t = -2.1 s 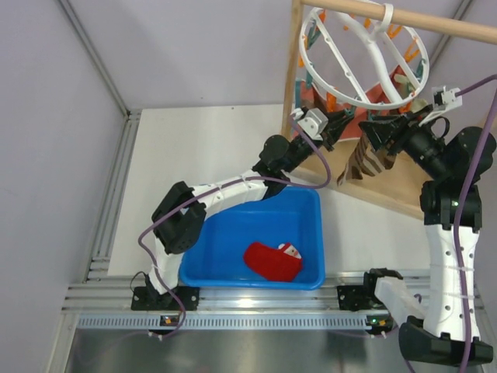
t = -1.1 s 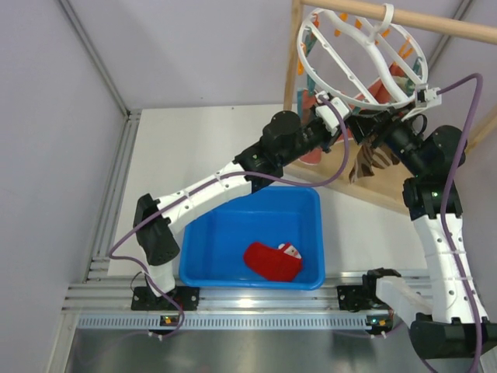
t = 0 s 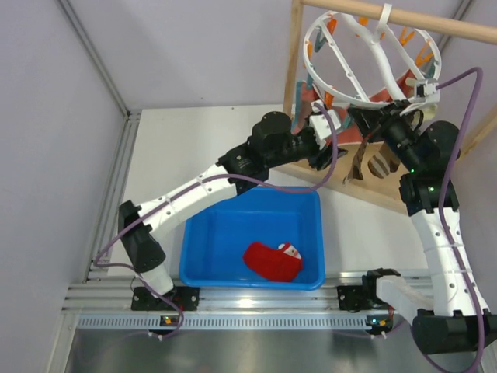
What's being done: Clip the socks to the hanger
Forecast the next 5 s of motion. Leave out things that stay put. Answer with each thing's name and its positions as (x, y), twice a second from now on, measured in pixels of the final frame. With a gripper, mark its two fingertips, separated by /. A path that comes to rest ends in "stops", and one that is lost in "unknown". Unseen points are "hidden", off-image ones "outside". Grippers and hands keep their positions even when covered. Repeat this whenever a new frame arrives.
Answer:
red Santa sock: (273, 261) (275, 262) (279, 262) (273, 246) (262, 227) (265, 208) (254, 241) (244, 258) (241, 259) (241, 258) (248, 250)
red Santa sock: (274, 261) (276, 262) (280, 262) (274, 247) (263, 228) (265, 210) (254, 242) (244, 259) (240, 260) (241, 260) (246, 254)
robot's left gripper: (339, 134)/(347, 152) (271, 228)/(270, 247) (257, 255)/(256, 268) (245, 228)/(245, 228) (238, 227)/(238, 227) (257, 199)/(257, 199) (230, 251)/(221, 264) (245, 240)/(242, 252) (246, 238)/(245, 246) (249, 234)/(249, 243) (249, 239)/(249, 239)

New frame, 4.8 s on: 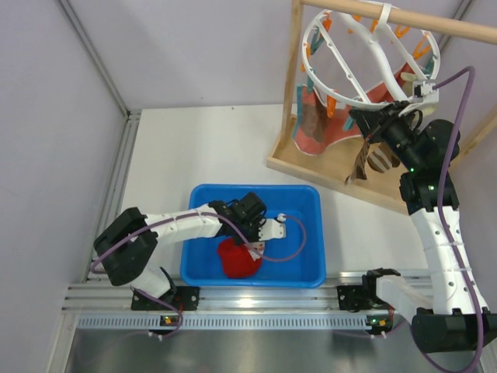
red Santa sock: (241, 258) (256, 241) (287, 210) (312, 188) (325, 175) (330, 167) (331, 164) (331, 161) (339, 153) (348, 145) (370, 142)
red Santa sock: (241, 260) (252, 247) (254, 245) stops
brown striped sock: (363, 152) (363, 152) (363, 152) (363, 152) (363, 152) (363, 152) (363, 152) (363, 152) (363, 152) (367, 151) (389, 143)
pink and teal sock: (310, 119) (310, 119) (310, 119) (310, 119) (310, 119) (310, 119) (310, 119) (310, 119) (308, 119) (314, 124) (327, 141)
robot's left gripper: (248, 238)/(249, 241) (259, 218)/(259, 218) (276, 181)/(276, 181) (316, 157)/(316, 157) (328, 138)/(328, 138) (331, 131)/(331, 131) (331, 128)/(331, 128) (332, 125)/(332, 125) (334, 115)/(335, 127) (307, 127)/(313, 145) (304, 119)/(314, 135)
robot's right gripper: (353, 110)/(354, 110) (354, 109)/(355, 109) (354, 109)/(355, 109) (353, 108)/(354, 108) (352, 108)/(353, 108) (352, 108)/(353, 108) (352, 109)/(352, 109) (352, 110)/(352, 110) (346, 114)/(355, 112) (362, 111)/(371, 110) (379, 110)/(389, 109)

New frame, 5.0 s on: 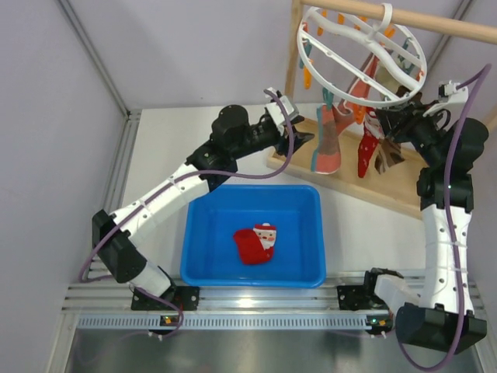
red Santa sock: (370, 142) (367, 149) (366, 148) (357, 148) (364, 150) (357, 148) (359, 151) (358, 147) (355, 146) (363, 142) (366, 150)
brown striped sock: (389, 143) (387, 141) (385, 142) (376, 146) (381, 144) (375, 146) (375, 145) (373, 146) (371, 146) (381, 139) (386, 143)
pink and teal sock: (327, 141) (320, 136) (321, 138) (317, 137) (319, 136) (318, 133) (314, 133) (315, 131) (315, 129) (317, 127) (323, 141)
robot's left gripper: (304, 119)/(314, 135) (325, 126)/(335, 139) (343, 110)/(355, 123) (347, 113)/(358, 125) (351, 111)/(363, 124) (347, 117)/(358, 131) (332, 104)/(345, 119) (337, 97)/(350, 118) (347, 106)/(352, 120) (350, 112)/(353, 117) (361, 117)/(363, 122)
robot's right gripper: (379, 110)/(389, 109) (388, 118)/(394, 117) (376, 114)/(379, 114) (361, 109)/(368, 109) (353, 109)/(365, 108) (358, 106)/(361, 106) (352, 112)/(357, 112) (364, 110)/(369, 109) (369, 106)/(375, 106) (375, 105)/(380, 105) (367, 110)/(381, 107)

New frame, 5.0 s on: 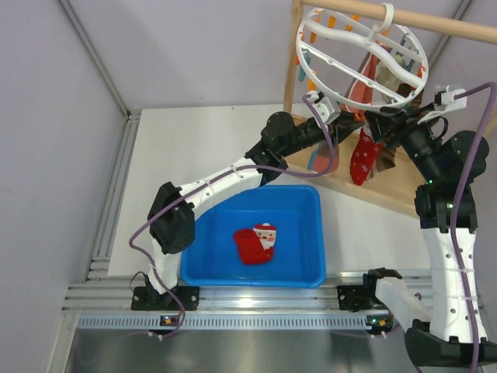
red Santa sock: (255, 244) (255, 244) (255, 244) (255, 244) (255, 244) (255, 244) (255, 244) (256, 242) (274, 223) (294, 202) (319, 182)
robot's left gripper: (361, 117)/(364, 122) (361, 116)/(364, 122) (361, 117)/(364, 122) (363, 117)/(366, 123) (362, 117)/(365, 122) (337, 142)/(342, 160) (267, 218)/(270, 231) (262, 231)/(269, 239) (267, 234)/(267, 234) (297, 181)/(297, 181) (331, 164)/(331, 164)
robot's right gripper: (367, 110)/(380, 107) (359, 114)/(371, 111) (357, 116)/(368, 114) (357, 116)/(369, 114) (361, 110)/(363, 110) stops

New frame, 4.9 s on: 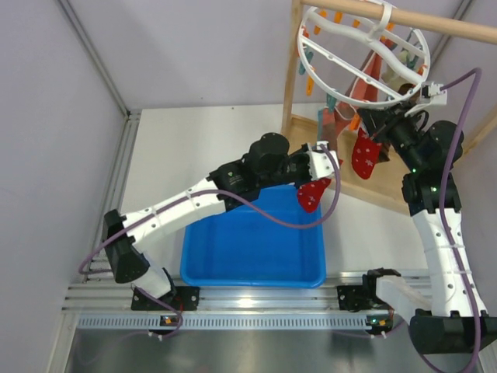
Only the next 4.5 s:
red Santa sock: (317, 183) (330, 171) (331, 164) (334, 159) (335, 154) (340, 155) (345, 152) stops
brown striped sock: (386, 137) (385, 143) (386, 139) (385, 142) (385, 139) (389, 140) (390, 138) (394, 131) stops
robot's left gripper: (327, 165)/(327, 165) (345, 146)/(345, 146) (346, 140)/(346, 140) (348, 134)/(348, 134) (349, 131)/(349, 131) (348, 121)/(352, 134) (317, 128)/(331, 159) (234, 128)/(260, 147) (174, 169)/(201, 179) (163, 177)/(191, 186)
robot's right gripper: (361, 109)/(361, 109) (361, 108)/(361, 108) (361, 108)/(361, 108) (361, 108)/(361, 108) (358, 108)/(363, 108) (357, 111)/(367, 111) (364, 120)/(380, 118) (346, 156)/(373, 143) (327, 185)/(351, 171) (332, 190)/(357, 174)

